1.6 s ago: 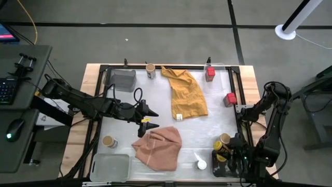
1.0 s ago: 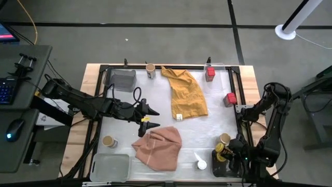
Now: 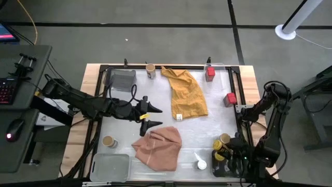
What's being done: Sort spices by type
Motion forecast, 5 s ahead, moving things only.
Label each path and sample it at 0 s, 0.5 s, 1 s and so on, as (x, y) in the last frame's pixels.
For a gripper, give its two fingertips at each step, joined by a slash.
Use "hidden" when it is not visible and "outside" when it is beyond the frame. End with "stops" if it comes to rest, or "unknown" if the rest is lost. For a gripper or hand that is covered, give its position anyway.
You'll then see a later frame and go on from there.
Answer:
yellow-lidded spice jar: (223, 149) (207, 142) (191, 136) (186, 132) (184, 131) (181, 125) (177, 119) (175, 114) hidden (164, 120) (164, 120)
robot's left gripper: (163, 112)/(163, 123) (185, 123)/(182, 135) (186, 125)/(182, 137) (186, 126)/(182, 138) (185, 126)/(182, 135) (175, 117)/(173, 125) (160, 113)/(159, 120) (166, 114)/(165, 125) (163, 104)/(164, 114) (164, 117)/(164, 117) (163, 115)/(163, 115)
robot's right gripper: (218, 152)/(219, 147) (199, 146)/(200, 139) (188, 139)/(189, 132) (182, 135)/(183, 128) (181, 134)/(181, 127) (186, 132)/(188, 118) (194, 125)/(200, 114) stops

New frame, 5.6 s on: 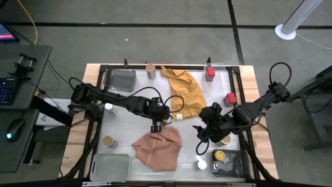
yellow-lidded spice jar: (163, 120) (170, 121) hidden (171, 121) (172, 121) (180, 123) (187, 125) (194, 126) stops
robot's left gripper: (163, 117)/(163, 117) (169, 119)/(169, 119) (179, 124)/(179, 124) (163, 116)/(163, 116) (164, 120)/(164, 120) (170, 123)/(170, 123) (186, 130)/(186, 130) (171, 114)/(171, 114) (154, 108)/(154, 108) (154, 111)/(154, 111) (155, 111)/(155, 111)
robot's right gripper: (193, 126)/(199, 115) (192, 127)/(198, 116) (192, 127)/(198, 116) (193, 127)/(198, 115) (192, 126)/(198, 116) (191, 126)/(197, 115) (193, 125)/(199, 114) (195, 118)/(204, 110) (190, 125)/(199, 119) (189, 127)/(199, 121) (190, 128)/(198, 122)

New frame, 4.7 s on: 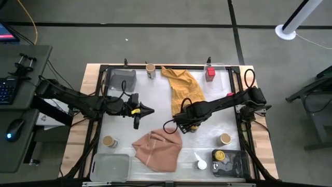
yellow-lidded spice jar: (194, 127) (194, 127) hidden hidden hidden hidden (226, 156) stops
robot's left gripper: (154, 111)/(154, 111) (155, 111)/(155, 111) (155, 107)/(155, 107) (155, 105)/(155, 105) (155, 103)/(155, 103) stops
robot's right gripper: (189, 127)/(199, 121) (191, 127)/(197, 122) (198, 134)/(203, 128) (233, 167)/(239, 161) (232, 157)/(239, 153) (227, 156)/(234, 152) (226, 156)/(235, 151) (235, 158)/(243, 153) (241, 156)/(241, 156) (237, 157)/(237, 157) (236, 158)/(236, 158)

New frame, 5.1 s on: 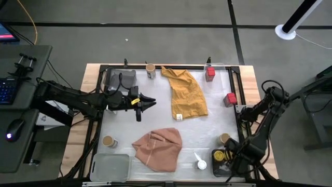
tan-lidded spice jar: (110, 142) (110, 142) (110, 142) (110, 142) (110, 142) (110, 142) (110, 142) (110, 142) (110, 142) (110, 142) (118, 136)
robot's left gripper: (156, 100)/(156, 103) (150, 88)/(152, 93) (130, 112)/(131, 121) (109, 136)/(106, 148) (106, 134)/(105, 145) (106, 134)/(104, 146) (108, 131)/(107, 145) (109, 133)/(107, 147) (111, 133)/(109, 147) (109, 135)/(108, 148) (113, 137)/(112, 146)
robot's right gripper: (238, 157)/(238, 157) (233, 147)/(233, 147) (211, 134)/(211, 134) (204, 125)/(204, 125) stops

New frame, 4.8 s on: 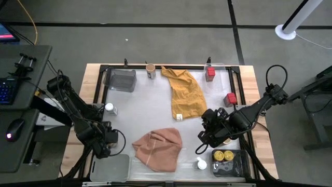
tan-lidded spice jar: (110, 142) (130, 128) (131, 82) hidden hidden (121, 74) stops
robot's left gripper: (112, 136)/(111, 147) (127, 122)/(128, 131) (123, 72)/(128, 78) (123, 71)/(129, 76) (132, 69)/(138, 72) (119, 68)/(126, 72) (114, 69)/(122, 72) (114, 66)/(123, 69) (138, 54)/(145, 59) (148, 59)/(155, 65) (147, 65)/(154, 71)
robot's right gripper: (203, 124)/(203, 124) (199, 119)/(199, 119) (182, 99)/(182, 99) (183, 84)/(183, 84) (182, 78)/(182, 78) (181, 77)/(181, 77) (180, 77)/(180, 77) (178, 81)/(178, 81) (182, 78)/(182, 78) (183, 80)/(183, 80) (184, 82)/(184, 81)

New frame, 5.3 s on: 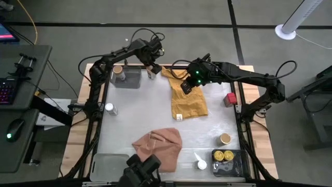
tan-lidded spice jar: (151, 71) (150, 72) (148, 64) (126, 68) (127, 72) (128, 73) (128, 73) (127, 73) (127, 73) (127, 73) hidden
robot's left gripper: (148, 66)/(155, 72) (150, 68)/(156, 73) (147, 60)/(152, 65) (122, 65)/(129, 68) (123, 69)/(130, 71) (123, 69)/(131, 71) (126, 58)/(134, 60) (135, 71)/(135, 71) (131, 72)/(131, 72) (142, 63)/(142, 63) (159, 79)/(159, 79)
robot's right gripper: (184, 82)/(184, 82) (184, 82)/(184, 82) (184, 81)/(184, 81) (184, 81)/(184, 81) (184, 80)/(184, 79) (184, 80)/(184, 80) (184, 80)/(184, 80) (184, 79)/(184, 79) (184, 79)/(184, 79) (190, 76)/(190, 76) (200, 98)/(200, 98)

